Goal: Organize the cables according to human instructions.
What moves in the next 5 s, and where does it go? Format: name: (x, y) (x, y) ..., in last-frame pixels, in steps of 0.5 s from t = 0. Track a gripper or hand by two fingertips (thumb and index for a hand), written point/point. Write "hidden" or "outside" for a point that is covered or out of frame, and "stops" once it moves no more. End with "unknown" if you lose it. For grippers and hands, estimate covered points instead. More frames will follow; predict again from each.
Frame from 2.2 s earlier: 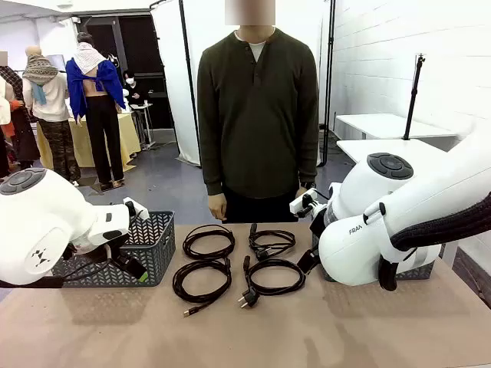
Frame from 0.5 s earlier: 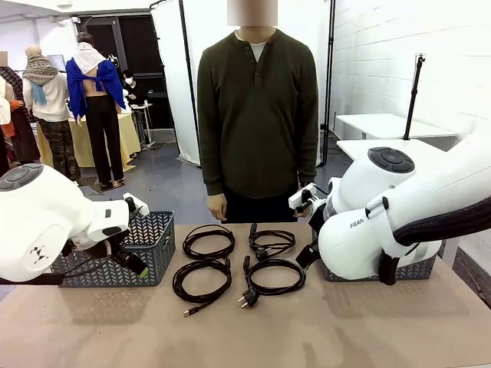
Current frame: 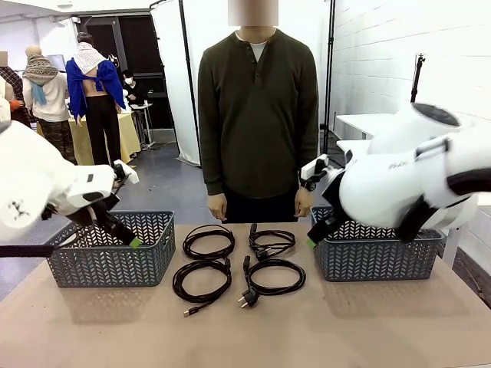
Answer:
hand on the right: (297, 210)/(297, 216) (297, 209)/(297, 216) (296, 209)/(296, 215) (317, 202)/(329, 205) (332, 200)/(349, 203) (339, 201)/(357, 203) stops
robot's left gripper: (137, 245)/(116, 230) (119, 231)/(105, 215) (110, 228)/(97, 213) stops
robot's right gripper: (334, 227)/(311, 243) (356, 214)/(337, 229) (354, 214)/(338, 229) (358, 213)/(341, 229) (357, 213)/(341, 229) (357, 213)/(341, 229) (357, 213)/(341, 229) (357, 213)/(341, 229) (342, 215)/(323, 230) (319, 224)/(294, 236) (301, 229)/(276, 242)

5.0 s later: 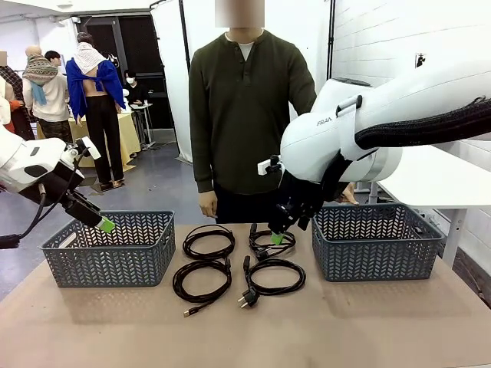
robot's right gripper: (301, 229)/(276, 242) (302, 226)/(277, 238) (302, 226)/(277, 239) (296, 238)/(268, 250) (281, 244)/(249, 253) (275, 240)/(244, 248) (275, 240)/(244, 247) (277, 247)/(245, 253) (278, 263)/(245, 267) (278, 272)/(245, 277) (275, 269)/(242, 274)

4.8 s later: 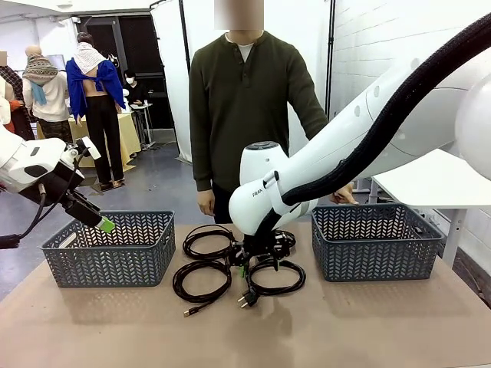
black power cable: (272, 281) (272, 281) (272, 281) (272, 281) (272, 281) (272, 281) (272, 281) (272, 281) (276, 281) (277, 281) (284, 262)
robot's right gripper: (275, 270)/(243, 274) (275, 269)/(243, 274) (276, 269)/(243, 274) (276, 273)/(244, 278) (274, 276)/(242, 280) (274, 277)/(243, 281) (275, 278)/(244, 282) (268, 282)/(246, 284) (258, 281)/(252, 282) (258, 280)/(252, 281) (264, 260)/(259, 262)

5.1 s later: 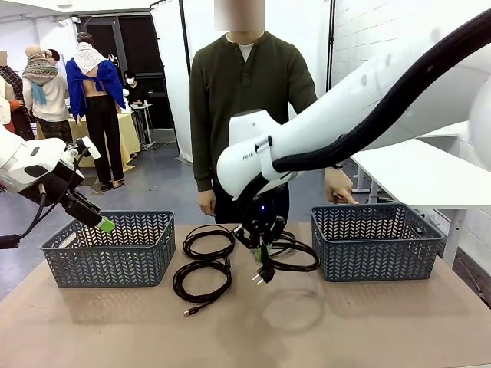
black power cable: (285, 258) (294, 236) (303, 214) (310, 205) (309, 205) (313, 202) (326, 199) (342, 201) (359, 202) (368, 204) (367, 207)
hand on the right: (336, 201)/(357, 204) outside outside outside (290, 206)/(292, 212) stops
robot's right gripper: (266, 255)/(261, 257) (280, 226)/(275, 228) (299, 209)/(296, 212) (308, 207)/(306, 210) (307, 207)/(305, 210) (307, 207)/(305, 210) (334, 194)/(333, 197) (362, 191)/(362, 194) (371, 202)/(372, 205) stops

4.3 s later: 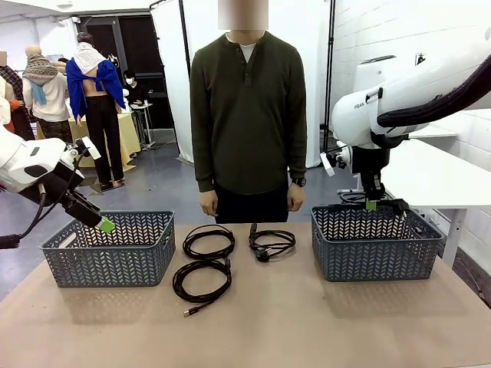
black power cable: (368, 203) (368, 206) (367, 208) (369, 213) (371, 224) (371, 252) stops
robot's right gripper: (370, 205)/(371, 208) (370, 204)/(371, 207) (368, 210)/(370, 213) (370, 216)/(372, 219) (370, 220)/(372, 223) (365, 214)/(372, 224) (365, 208)/(378, 222) (364, 207)/(377, 222) (364, 207)/(377, 222) (355, 204)/(365, 219) (340, 213)/(344, 230)

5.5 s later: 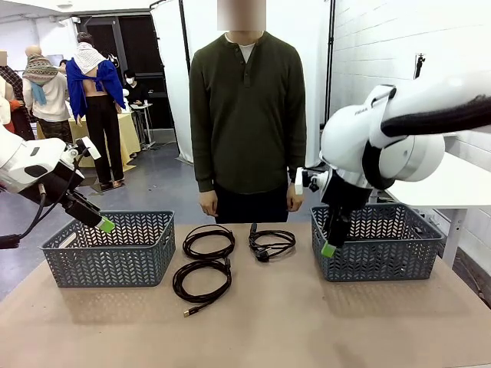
hand on the left: (215, 210)/(214, 216) (215, 210)/(215, 216) (216, 211)/(215, 217) (218, 211)/(217, 218) (221, 210)/(220, 216) (224, 209)/(223, 215) (228, 209)/(226, 215) (224, 209)/(222, 215) (217, 210)/(216, 216) stops
hand on the right: (289, 206)/(290, 212) (289, 206)/(291, 212) (290, 206)/(291, 212) (305, 206)/(311, 210) outside outside outside outside outside outside (343, 199)/(363, 204)
robot's right gripper: (328, 232)/(326, 254) (328, 235)/(325, 258) (327, 234)/(325, 257) (327, 234)/(325, 257) (327, 234)/(325, 257) (327, 234)/(325, 257) (327, 234)/(325, 257) (327, 234)/(325, 257) (327, 234)/(325, 257) (321, 225)/(315, 245) (299, 216)/(285, 231)

